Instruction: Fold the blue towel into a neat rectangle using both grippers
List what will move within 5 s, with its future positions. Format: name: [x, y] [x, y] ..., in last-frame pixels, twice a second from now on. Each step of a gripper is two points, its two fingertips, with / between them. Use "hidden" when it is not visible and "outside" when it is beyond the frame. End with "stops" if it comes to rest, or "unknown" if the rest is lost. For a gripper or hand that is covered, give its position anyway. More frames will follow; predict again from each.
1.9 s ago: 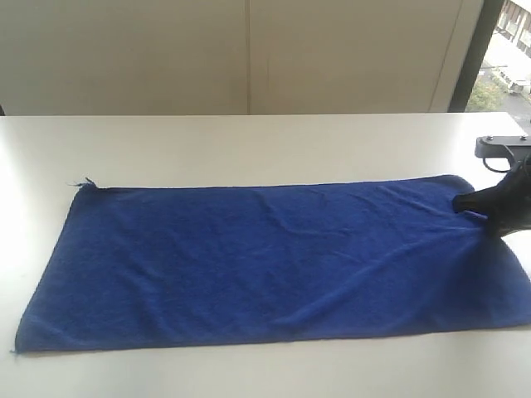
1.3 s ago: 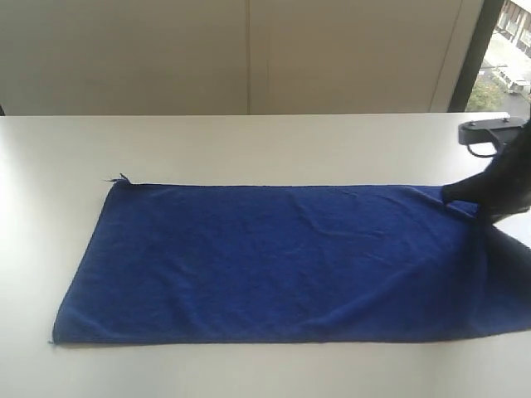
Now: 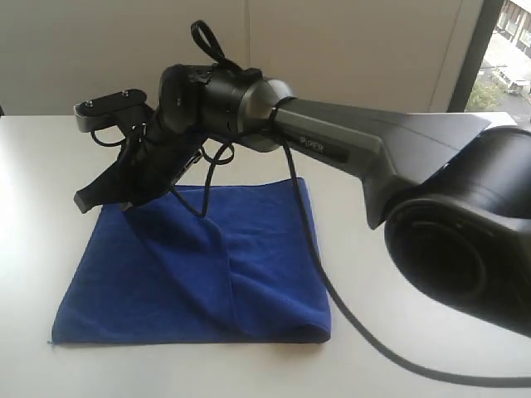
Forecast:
blue towel: [196, 267] [192, 268] [191, 268] [191, 268] [191, 268] [245, 265] [271, 261] [286, 258] stops
robot's left gripper: outside outside outside/[2, 145] [72, 177]/[73, 177] [82, 174]/[83, 174] [82, 174]/[83, 174] [87, 170]/[89, 170] [171, 171]/[172, 171] [207, 184]/[209, 185] [213, 198]/[222, 204] [217, 189]/[226, 197]
robot's right gripper: [119, 204]/[120, 204] [80, 244]/[104, 233] [166, 194]/[201, 171] [257, 250]/[257, 250] [281, 243]/[282, 243] [330, 245]/[330, 245] [373, 235]/[373, 235] [326, 186]/[326, 186] [286, 203]/[301, 197] [283, 213]/[299, 206] [283, 213]/[299, 206]

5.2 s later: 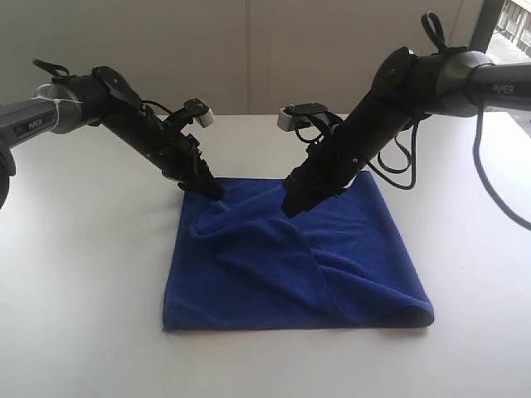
robot's left gripper: [215, 187]/[225, 195] [217, 198]/[226, 205] [218, 197]/[226, 203] [221, 196]/[229, 202] [218, 197]/[228, 205] [220, 201]/[221, 202] [220, 182]/[221, 183] [220, 182]/[221, 183] [220, 182]/[221, 183] [220, 182]/[221, 183] [231, 156]/[232, 156]
robot's right gripper: [283, 213]/[299, 206] [283, 213]/[299, 206] [283, 213]/[299, 206] [283, 213]/[299, 206] [283, 213]/[299, 206] [283, 213]/[299, 206] [280, 215]/[302, 205] [260, 237]/[282, 225] [258, 234]/[279, 223] [264, 229]/[272, 225] [296, 190]/[297, 190]

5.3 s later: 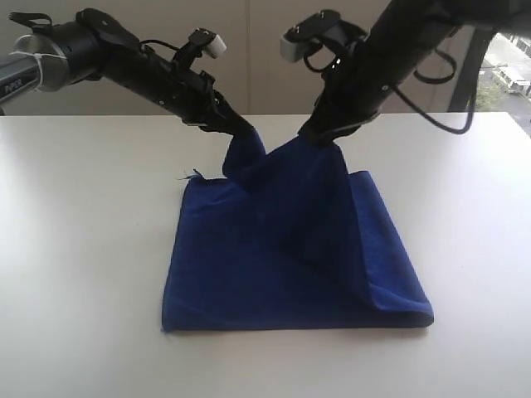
blue towel: [290, 246] [289, 251] [288, 255] [288, 256] [287, 256] [282, 257] [279, 257] stops
robot's left gripper: [249, 131]/[250, 132] [235, 128]/[236, 129] [209, 141]/[210, 143] [199, 160]/[201, 162] [194, 165]/[195, 167] [191, 179]/[193, 180] [188, 181]/[189, 182] [172, 169]/[193, 186] [150, 153]/[161, 161] [208, 211]/[210, 212] [196, 308]/[197, 309]
robot's right gripper: [314, 140]/[315, 139] [261, 165]/[262, 164] [204, 219]/[205, 218] [189, 244]/[190, 244] [182, 272]/[183, 271] [165, 292]/[166, 291] [137, 318]/[165, 293] [151, 289]/[179, 256] [251, 202]/[272, 181] [348, 179]/[348, 179] [337, 195]/[337, 195]

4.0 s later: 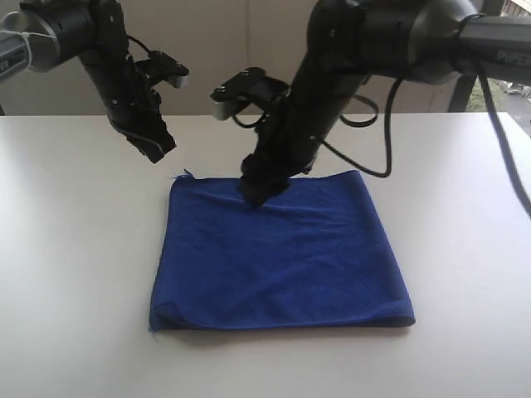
blue towel: [277, 256] [277, 257] [277, 257] [276, 258] [276, 257] [276, 257] [270, 258] [251, 254] [241, 251] [249, 248] [291, 234]
robot's left gripper: [150, 153]/[161, 161] [208, 211]/[210, 212] [196, 308]/[197, 309] [178, 320]/[179, 321] [188, 300]/[189, 301] [132, 147]/[134, 149] [67, 163]/[70, 165] [68, 159]/[71, 160] [68, 157]/[71, 158] stops
robot's right gripper: [251, 202]/[272, 181] [348, 179]/[348, 179] [337, 195]/[337, 195] [346, 198]/[346, 198] [348, 195]/[348, 195] [294, 191]/[294, 191] [202, 293]/[202, 293] [142, 274]/[142, 274] [268, 174]/[268, 174] [284, 197]/[284, 197] [355, 199]/[355, 199]

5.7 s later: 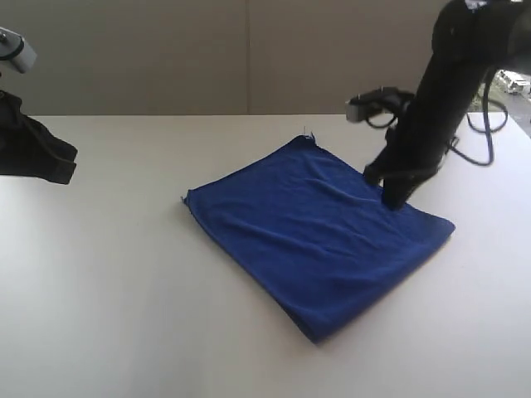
blue towel: [319, 231] [319, 231] [286, 274] [286, 274] [286, 274] [283, 268] [278, 264] stops
robot's left gripper: [69, 154]/[72, 155] [69, 154]/[72, 155] [70, 158]/[73, 158] [157, 224]/[159, 225] [206, 227]/[208, 228] [212, 215]/[213, 217] [209, 195]/[210, 197] [146, 269]/[146, 271] [159, 325]/[156, 337] [169, 315]/[158, 363] [179, 326]/[170, 372]
robot's right gripper: [384, 215]/[384, 215] [321, 323]/[321, 323] [166, 343]/[166, 343] [289, 227]/[289, 227] [335, 224]/[335, 224] [336, 226]/[336, 226] [349, 209]/[349, 209] [387, 269]/[387, 269] [389, 297]/[388, 272] [396, 326]/[387, 277] [387, 345]/[382, 304]

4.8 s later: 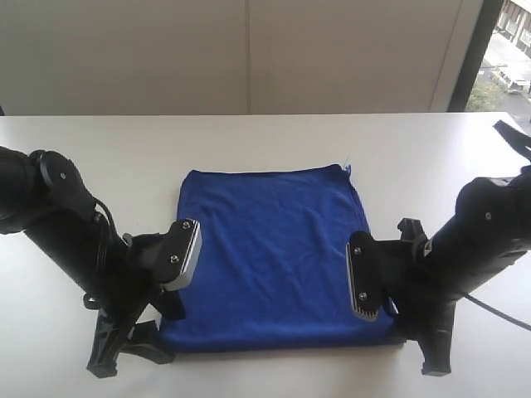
blue towel: [278, 264] [269, 267] [261, 270] [259, 255] [258, 241] [257, 232] [257, 225] stops
robot's left gripper: [179, 317]/[170, 364] [179, 326]/[171, 367] [163, 372]/[161, 377] [163, 277]/[164, 281] [167, 228]/[168, 233] [167, 208]/[168, 213] [162, 184]/[164, 188] [169, 193]/[171, 197] [163, 195]/[172, 216] [126, 134]/[154, 168] [207, 170]/[210, 171]
robot's right gripper: [391, 340]/[384, 296] [387, 354]/[383, 316] [388, 329]/[388, 327] [366, 241]/[367, 240] [344, 200]/[344, 199] [329, 177]/[329, 176] [335, 173]/[336, 172] [328, 178]/[329, 177] [325, 186]/[331, 177] [324, 162]/[353, 130] [355, 178]/[355, 178]

